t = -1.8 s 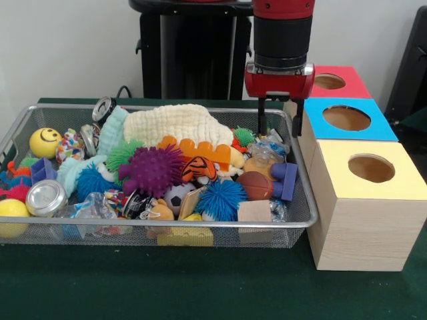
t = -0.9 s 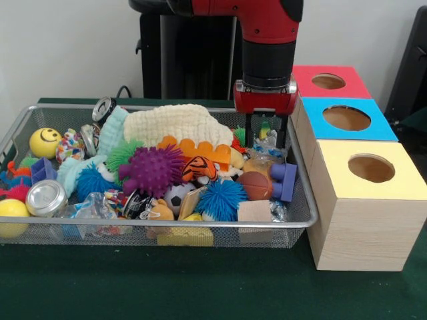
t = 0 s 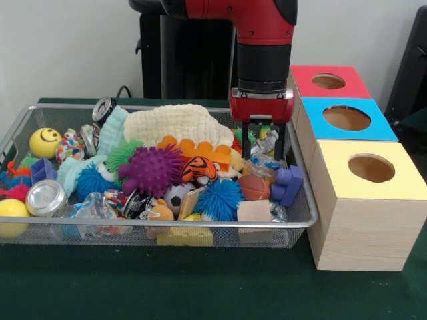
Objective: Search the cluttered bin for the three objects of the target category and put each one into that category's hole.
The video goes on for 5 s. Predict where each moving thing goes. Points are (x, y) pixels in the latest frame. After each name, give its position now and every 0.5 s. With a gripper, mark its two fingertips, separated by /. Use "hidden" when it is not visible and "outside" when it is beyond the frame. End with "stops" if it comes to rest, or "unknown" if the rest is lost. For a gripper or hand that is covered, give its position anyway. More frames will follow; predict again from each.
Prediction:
crushed clear plastic bottle: (264, 168) (264, 168) (260, 171) (260, 171) (264, 171) (275, 170) (277, 167) (269, 149) (259, 115) (265, 85) (236, 101)
purple toy block: (287, 185) (287, 185) (286, 185) (286, 184) (287, 185) (290, 190) (287, 198) (286, 209) (286, 213) stops
gripper: (271, 160)/(247, 159) (271, 160)/(247, 159) (266, 164)/(242, 164) (266, 165)/(242, 164) (270, 164)/(247, 164) (270, 162)/(265, 162) (272, 160)/(269, 160) (267, 146)/(267, 146) (260, 102)/(260, 102) (261, 69)/(261, 69) (296, 56)/(296, 56)

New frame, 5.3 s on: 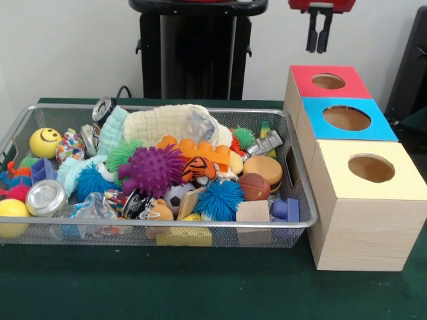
crushed clear plastic bottle: (199, 125) (187, 127) (188, 127) (187, 127) (187, 127) (185, 127) stops
gripper: (311, 53)/(311, 53) (320, 50)/(320, 50) (293, 61)/(293, 61) (244, 75)/(244, 75) (215, 86)/(215, 86) (201, 107)/(201, 107) (208, 130)/(208, 130) (212, 132)/(212, 132) (224, 129)/(201, 129) (225, 127)/(201, 126) (221, 118)/(197, 117)

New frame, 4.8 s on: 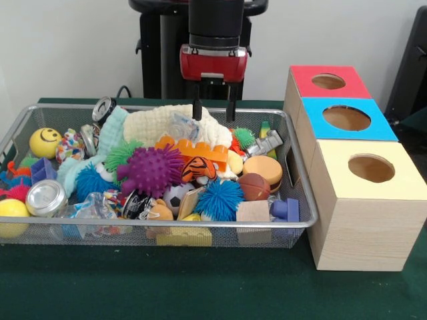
gripper: (223, 121)/(199, 120) (209, 108)/(184, 107) (202, 110)/(178, 108) (224, 127)/(200, 127) (227, 131)/(204, 131) (206, 116)/(181, 115) (205, 95)/(182, 94) (211, 99)/(188, 99) (209, 106)/(187, 108) (208, 103)/(186, 105) (211, 101)/(189, 104)

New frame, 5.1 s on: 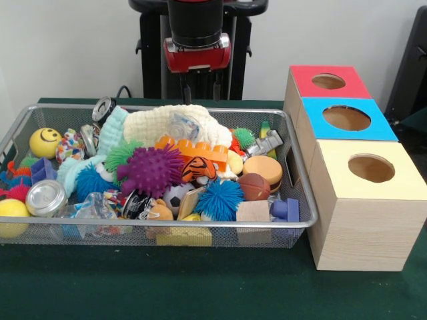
gripper: (212, 102)/(190, 104) (215, 105)/(192, 109) (218, 109)/(195, 113) (209, 107)/(186, 112) (196, 112)/(174, 117) (190, 117)/(167, 120) (198, 126)/(177, 131) (206, 132)/(186, 138) (205, 132)/(185, 138) (199, 130)/(179, 135) (191, 125)/(170, 130)

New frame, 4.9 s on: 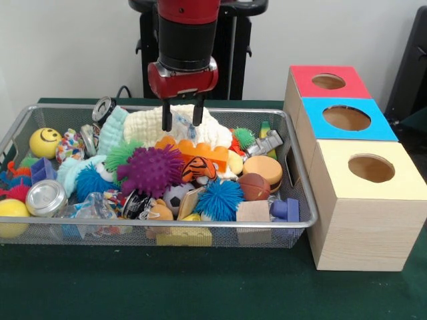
crushed clear plastic bottle: (180, 127) (180, 126) (183, 124) (193, 122) (190, 121) (186, 117) (179, 99) (181, 107) (185, 122) stops
gripper: (194, 127)/(173, 132) (189, 125)/(168, 130) (194, 129)/(174, 134) (205, 134)/(186, 141) (204, 134)/(185, 141) (197, 132)/(177, 138) (194, 115)/(174, 120) (185, 73)/(164, 76) (182, 66)/(161, 70) (182, 67)/(161, 70) (186, 92)/(165, 97)

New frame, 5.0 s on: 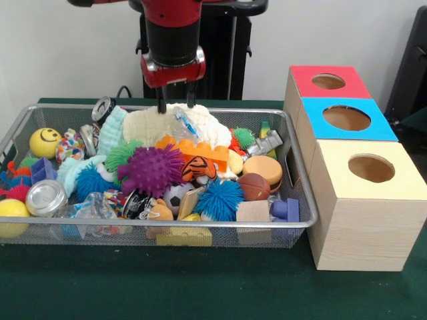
crushed clear plastic bottle: (185, 125) (187, 128) (190, 129) (193, 129) (202, 114) (227, 60) (274, 19) (315, 33) (323, 62) (320, 70) (327, 74)
gripper: (187, 109)/(166, 114) (196, 127)/(175, 133) (199, 128)/(178, 133) (196, 129)/(184, 132) (200, 126)/(191, 128) (227, 58)/(217, 59) outside (323, 26)/(312, 27) (325, 58)/(315, 60) (319, 67)/(309, 68) (330, 70)/(320, 72)

